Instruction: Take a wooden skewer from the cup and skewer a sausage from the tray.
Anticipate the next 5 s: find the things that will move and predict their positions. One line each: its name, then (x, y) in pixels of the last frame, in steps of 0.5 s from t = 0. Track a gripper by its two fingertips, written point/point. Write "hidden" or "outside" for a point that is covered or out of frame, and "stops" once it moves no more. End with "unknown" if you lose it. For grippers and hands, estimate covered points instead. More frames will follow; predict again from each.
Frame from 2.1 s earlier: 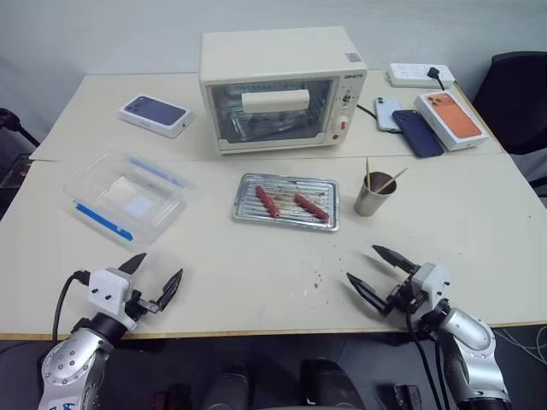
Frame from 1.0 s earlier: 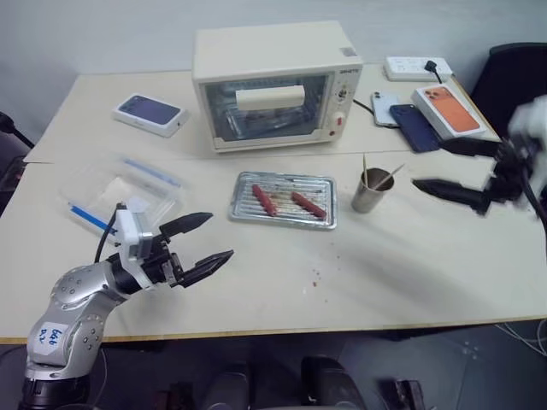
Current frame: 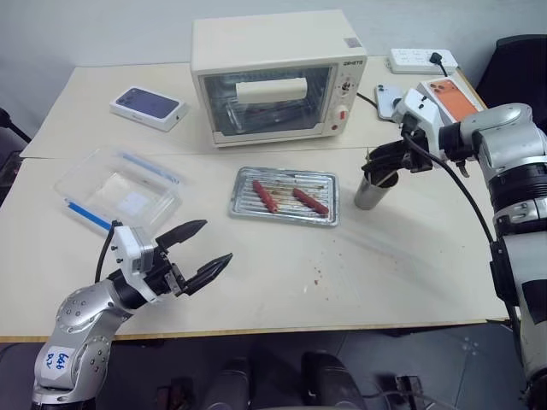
wooden skewer: (369, 176) (383, 137) (378, 101) (294, 156) (298, 164) (293, 162) (288, 160) (290, 154) (286, 154) (249, 178) (179, 255)
left gripper: (208, 221)/(232, 254) (212, 215)/(237, 247) (228, 196)/(251, 228) (267, 156)/(290, 184) (278, 162)/(287, 173) (280, 165)/(291, 179) (282, 167)/(296, 185) (283, 163)/(294, 175) (282, 160)/(287, 165) (246, 183)/(250, 187) (179, 255)/(183, 258)
right gripper: (362, 167)/(366, 157) (386, 117)/(388, 112) (394, 74)/(396, 69) (315, 128)/(318, 124) (315, 142)/(318, 138) (306, 138)/(309, 133) (297, 133)/(299, 129) (302, 126)/(305, 121) (311, 132)/(314, 127) (334, 193)/(339, 181) (359, 278)/(372, 246)

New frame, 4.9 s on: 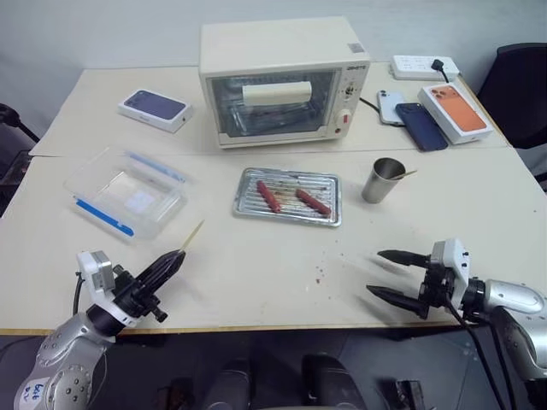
wooden skewer: (180, 252) (183, 247) (188, 237) (192, 231) (193, 231) (198, 239) (214, 270) (236, 264) (241, 263) (234, 271) (239, 268)
red sausage: (312, 202) (309, 203) (307, 203) (305, 203) (301, 203) (297, 209) (314, 245) (309, 251) (303, 248) (306, 249) (307, 253)
left gripper: (182, 249)/(185, 253) (183, 247)/(187, 250) (189, 237)/(193, 239) (193, 230)/(197, 233) (194, 230)/(198, 233) (198, 238)/(202, 241) (215, 268)/(217, 273) (232, 263)/(232, 269) (237, 262)/(238, 268) (235, 268)/(236, 274) (236, 267)/(237, 273)
right gripper: (366, 286)/(377, 253) (337, 255)/(348, 229) (310, 226)/(319, 208) (293, 209)/(301, 197) (292, 207)/(297, 198) (288, 213)/(293, 202) (306, 252)/(307, 238) (302, 259)/(301, 247) (295, 255)/(295, 243) (297, 257)/(297, 245) (297, 261)/(297, 249)

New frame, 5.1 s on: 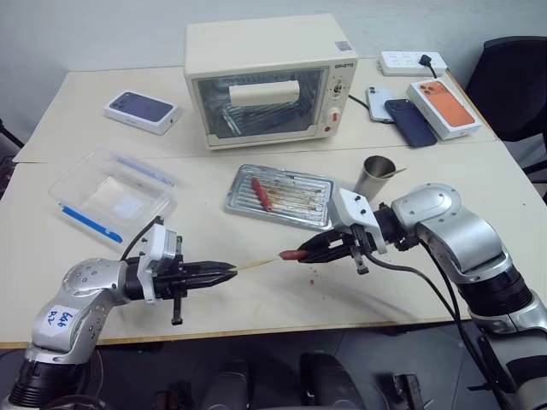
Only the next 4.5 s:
wooden skewer: (240, 267) (242, 266) (243, 267) (246, 267) (255, 262) (257, 259) (244, 266) (132, 185) (105, 187) (122, 195)
red sausage: (307, 254) (307, 254) (307, 254) (305, 253) (299, 251) (294, 249) (283, 253) (138, 150) (101, 164) (139, 183)
left gripper: (237, 266)/(238, 272) (238, 266)/(239, 272) (239, 266)/(240, 272) (242, 265)/(243, 271) (248, 260)/(250, 266) (250, 258)/(251, 264) (235, 267)/(237, 273) (131, 196)/(135, 199) (115, 188)/(125, 189) (146, 180)/(182, 184)
right gripper: (297, 261)/(297, 249) (297, 261)/(297, 249) (297, 261)/(297, 249) (296, 261)/(296, 249) (290, 260)/(289, 248) (292, 259)/(290, 245) (311, 273)/(306, 242) (334, 245)/(342, 198) (335, 236)/(354, 192) (339, 248)/(354, 205)

